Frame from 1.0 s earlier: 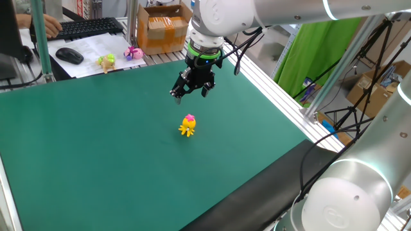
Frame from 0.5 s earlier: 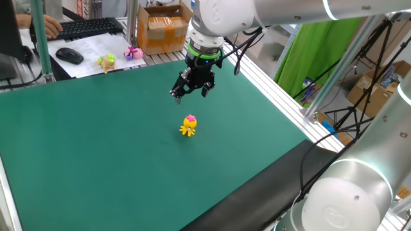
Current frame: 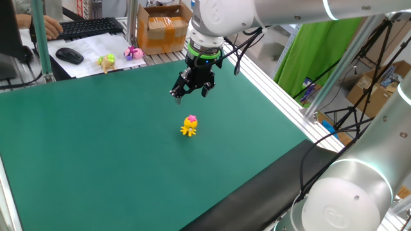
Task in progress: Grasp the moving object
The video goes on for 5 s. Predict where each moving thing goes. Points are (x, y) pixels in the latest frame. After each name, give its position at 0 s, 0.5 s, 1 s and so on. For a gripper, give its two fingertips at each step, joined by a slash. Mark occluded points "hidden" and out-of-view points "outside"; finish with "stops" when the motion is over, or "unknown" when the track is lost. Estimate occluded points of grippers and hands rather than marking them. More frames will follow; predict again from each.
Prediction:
yellow toy octopus with pink flower: (189, 126) (191, 126) (192, 126) (193, 126) (194, 126) (194, 125) (195, 125) stops
gripper: (177, 103)/(203, 96) (178, 104)/(202, 98) (185, 109)/(198, 107) (190, 108)/(193, 107) (190, 108)/(199, 105) (185, 109)/(204, 104) (185, 110)/(209, 104) (186, 112)/(208, 106) (185, 117)/(207, 111) (185, 121)/(207, 115) (187, 124)/(204, 118)

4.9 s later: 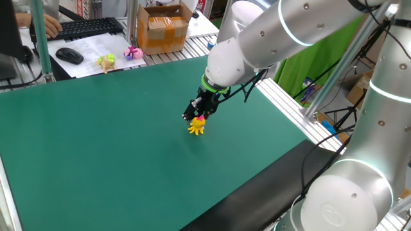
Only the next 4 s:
yellow toy octopus with pink flower: (198, 125) (198, 125) (198, 125) (198, 124) (198, 119) (199, 115) (197, 109) (194, 106) (194, 103)
gripper: (187, 123)/(205, 118) (188, 124)/(203, 119) (192, 124)/(201, 121) (192, 122)/(201, 119) (193, 117)/(202, 114) (193, 113)/(202, 111) (191, 108)/(200, 106) (188, 104)/(199, 102) (189, 101)/(199, 99)

